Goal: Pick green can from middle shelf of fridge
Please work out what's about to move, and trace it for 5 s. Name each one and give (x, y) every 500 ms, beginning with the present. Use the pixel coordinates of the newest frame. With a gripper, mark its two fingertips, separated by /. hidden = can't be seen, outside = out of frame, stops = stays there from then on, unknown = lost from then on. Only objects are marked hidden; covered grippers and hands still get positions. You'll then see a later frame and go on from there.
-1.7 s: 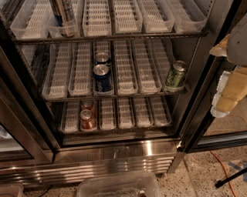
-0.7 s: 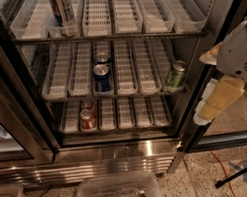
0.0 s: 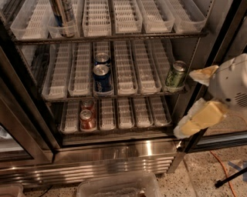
robot gripper: (176, 134)/(190, 74) (163, 130)/(185, 79) (156, 127)/(182, 79) (153, 125)/(181, 78) (153, 123)/(188, 82) (156, 120)/(198, 89) (159, 117)/(208, 95) (153, 117)/(203, 93) (156, 117)/(207, 95) (149, 117)/(201, 96) (137, 117)/(189, 95)

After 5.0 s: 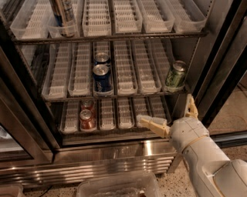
robot gripper: (137, 117)/(189, 95) (134, 117)/(185, 97) (132, 114)/(183, 98) (132, 110)/(183, 98) (134, 108)/(185, 98) (136, 103)/(188, 96) (140, 99)/(191, 92) (142, 94)/(194, 89) (143, 91)/(196, 87) (156, 88)/(185, 85) (156, 88)/(185, 85)

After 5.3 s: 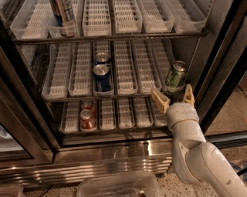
green soda can: (176, 75) (176, 75) (176, 75) (176, 75) (176, 75) (176, 75) (176, 75) (176, 75) (176, 75) (178, 70) (180, 66)
robot gripper: (152, 89)/(189, 85) (158, 88)/(183, 84) (157, 88)/(186, 84) (155, 86)/(190, 83) (158, 79)/(191, 77) (162, 72)/(190, 71) (165, 70)/(189, 70) (165, 71)/(188, 70) (165, 70)/(188, 70) (167, 66)/(190, 64) (168, 62)/(192, 59)

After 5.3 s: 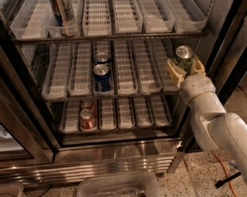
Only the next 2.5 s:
green soda can: (181, 63) (176, 71) (173, 78) (172, 83) (173, 86) (173, 88)
robot gripper: (169, 60)/(193, 55) (164, 71)/(188, 61) (162, 80)/(184, 66) (161, 86)/(182, 70) (161, 88)/(181, 72) (161, 90)/(180, 75)

